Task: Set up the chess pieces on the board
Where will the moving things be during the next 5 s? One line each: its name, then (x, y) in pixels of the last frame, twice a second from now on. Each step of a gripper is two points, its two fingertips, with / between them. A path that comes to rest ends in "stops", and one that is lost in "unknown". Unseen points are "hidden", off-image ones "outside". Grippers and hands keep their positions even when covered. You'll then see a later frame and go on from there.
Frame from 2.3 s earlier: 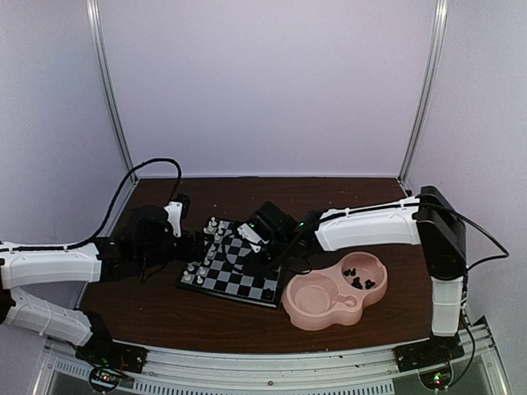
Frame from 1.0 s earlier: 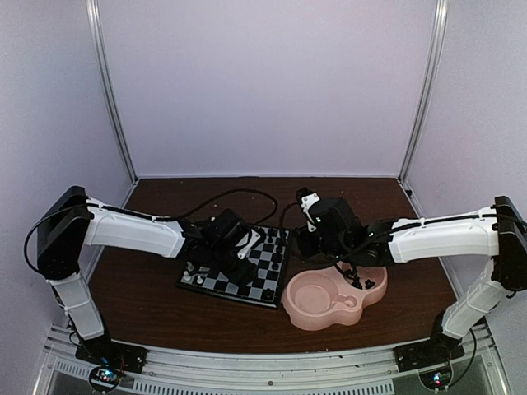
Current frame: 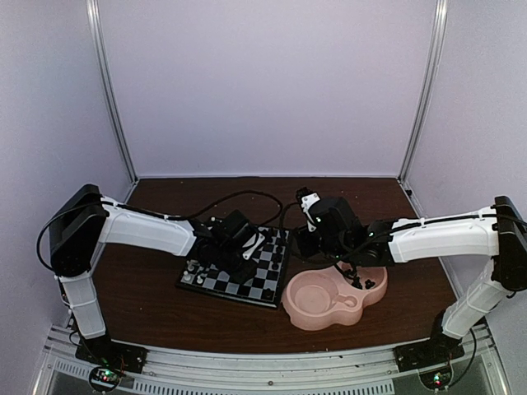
left gripper: (248, 278)/(255, 270) (248, 277)/(253, 270) (248, 276)/(252, 271) (248, 276)/(251, 272) (248, 276)/(251, 272) (247, 275)/(250, 270) (243, 269)/(246, 265) (245, 263)/(247, 259) stops
right gripper: (301, 258)/(298, 244) (300, 258)/(297, 244) (299, 258)/(296, 244) (299, 258)/(296, 244) (299, 258)/(297, 244) (298, 257)/(295, 244) (286, 255)/(283, 240) (273, 250)/(273, 237) (260, 255)/(262, 244) (252, 259)/(254, 250) (249, 258)/(250, 250)

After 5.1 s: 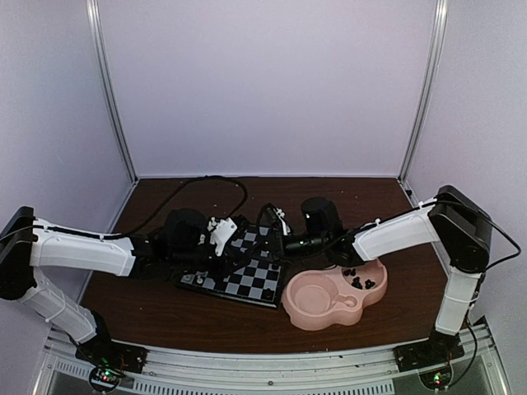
black chess pawn: (251, 256) (251, 256) (258, 255) hidden hidden hidden (249, 272) hidden hidden hidden hidden
left gripper: (249, 261)/(250, 257) (245, 263)/(250, 252) (226, 262)/(235, 248) (209, 253)/(218, 235) (206, 254)/(215, 237) (213, 257)/(222, 241) (238, 271)/(246, 258) (248, 279)/(257, 268) stops
right gripper: (248, 258)/(249, 250) (249, 257)/(249, 252) (256, 256)/(257, 252) (248, 265)/(248, 261) (251, 278)/(250, 273) (256, 278)/(255, 269) (293, 264)/(291, 251) (311, 254)/(307, 241) stops

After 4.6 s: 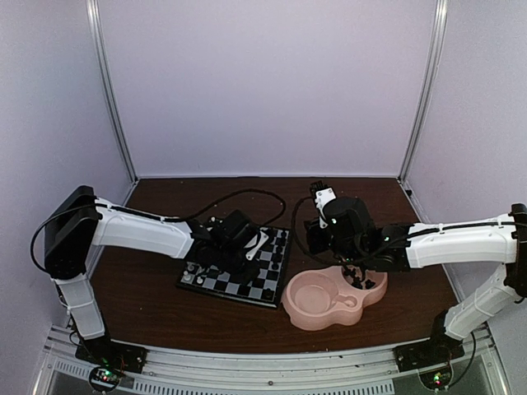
left gripper: (249, 280)/(259, 270) (251, 278)/(256, 272) (253, 271)/(256, 267) (255, 253)/(258, 250) (260, 247)/(263, 244) (263, 249)/(267, 246) (265, 250)/(268, 247) (265, 250)/(268, 247) (265, 250)/(268, 247) (264, 251)/(268, 246) (262, 253)/(268, 246)

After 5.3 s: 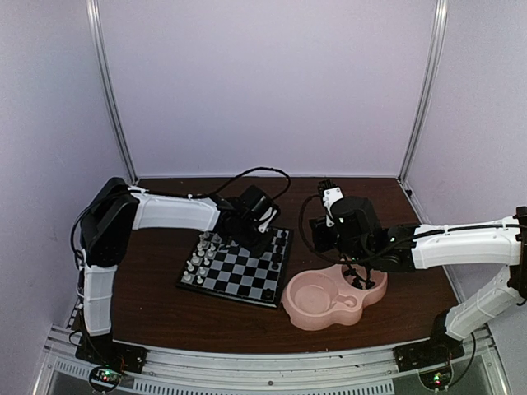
left gripper: (261, 254)/(268, 245) (237, 244)/(249, 232) (221, 251)/(234, 236) (213, 256)/(226, 240) (212, 255)/(225, 239) (213, 256)/(226, 240) (215, 259)/(227, 243) stops
right gripper: (316, 252)/(313, 239) (326, 249)/(322, 235) (345, 241)/(343, 227) (357, 240)/(357, 226) (358, 250)/(357, 237) (351, 270)/(348, 263) (353, 274)/(346, 268) (358, 270)/(352, 263) (358, 274)/(352, 266) (357, 281)/(348, 273) (356, 285)/(348, 278)

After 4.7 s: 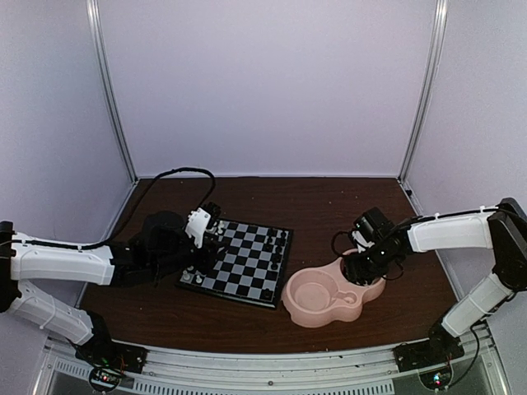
black chess pawn: hidden hidden (349, 276) (351, 272) (327, 268) (284, 267) (253, 269) (249, 272) stops
left gripper: (217, 261)/(228, 245) (217, 260)/(228, 244) (217, 260)/(228, 245) (217, 261)/(228, 245) (213, 259)/(224, 243) (207, 256)/(216, 239) (201, 253)/(209, 235) (202, 254)/(211, 238) (210, 259)/(220, 244) (231, 266)/(241, 253) (239, 274)/(249, 261)
right gripper: (356, 284)/(347, 276) (356, 285)/(348, 279) (356, 279)/(351, 275) (357, 272)/(354, 268) (332, 269)/(329, 265) (287, 269)/(284, 265) (255, 270)/(251, 266) (254, 264)/(250, 258) (266, 250)/(261, 240) (299, 257)/(293, 244) (314, 253)/(309, 240)

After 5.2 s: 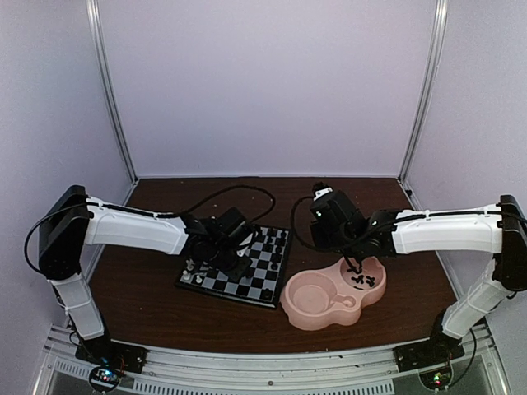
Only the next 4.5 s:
left gripper: (240, 277)/(250, 265) (241, 277)/(251, 265) (242, 277)/(251, 266) (244, 277)/(252, 267) (246, 277)/(253, 269) (248, 278)/(253, 272) (254, 280)/(258, 275) (258, 280)/(262, 276) (260, 277)/(264, 273) (261, 276)/(265, 272)

